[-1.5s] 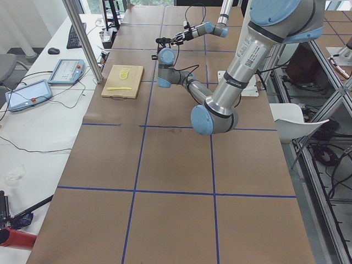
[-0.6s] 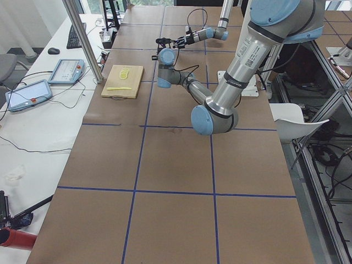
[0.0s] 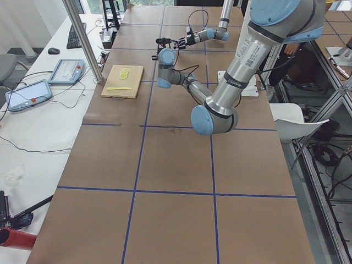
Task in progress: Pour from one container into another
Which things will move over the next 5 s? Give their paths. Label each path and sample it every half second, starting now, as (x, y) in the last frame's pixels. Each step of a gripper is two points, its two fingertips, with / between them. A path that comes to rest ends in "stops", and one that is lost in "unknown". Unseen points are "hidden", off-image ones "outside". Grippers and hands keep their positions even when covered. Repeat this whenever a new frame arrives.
robot's right gripper: (173, 48)/(173, 45) (173, 49)/(173, 45) (173, 49)/(173, 45) (174, 50)/(174, 44) (174, 48)/(174, 42) (173, 42)/(173, 36) (168, 40)/(167, 34) (158, 31)/(158, 26) (155, 14)/(155, 9) (163, 2)/outside outside

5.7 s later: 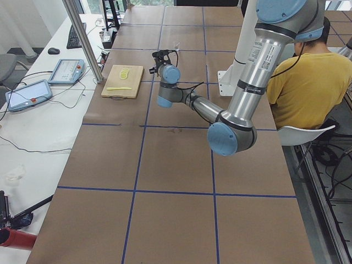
steel jigger: (155, 70) (156, 78) (149, 82) (141, 85) (142, 94) (144, 104) (146, 113) (152, 118) (161, 118) (169, 118) (170, 120)
robot's left gripper: (156, 67)/(160, 67) (156, 84)/(159, 82) (146, 89)/(149, 87) (140, 91)/(142, 88) (140, 99)/(141, 96) (143, 110)/(143, 107) (144, 120)/(144, 117) (150, 122)/(150, 120) (161, 121)/(161, 118) (167, 122)/(167, 120) (170, 125)/(170, 122)

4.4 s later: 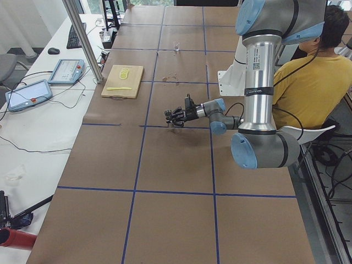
steel jigger: (168, 118) (170, 119) (172, 121) (173, 122) (174, 123) stops
robot's left gripper: (166, 122)/(166, 119) (170, 124)/(170, 122) (171, 126)/(171, 123) (172, 126)/(171, 123) stops

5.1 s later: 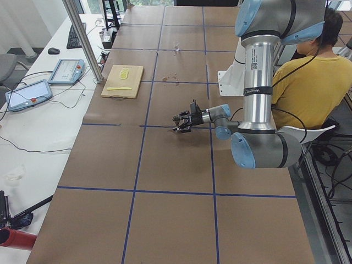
robot's left gripper: (173, 129)/(173, 121) (173, 129)/(173, 117) (171, 125)/(171, 112) (170, 120)/(171, 107) (170, 117)/(172, 104) (168, 108)/(172, 97) (166, 88)/(171, 78) (167, 64)/(173, 56) (156, 54)/(164, 49) (132, 63)/(144, 59) (105, 89)/(121, 85)

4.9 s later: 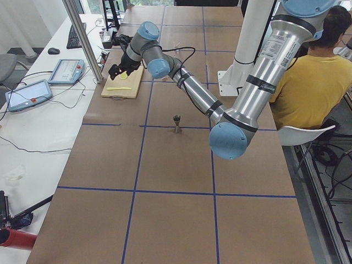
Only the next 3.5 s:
robot's left gripper: (112, 79)/(127, 75) (96, 138)/(113, 130) (133, 190)/(142, 172) (147, 195)/(155, 176) stops

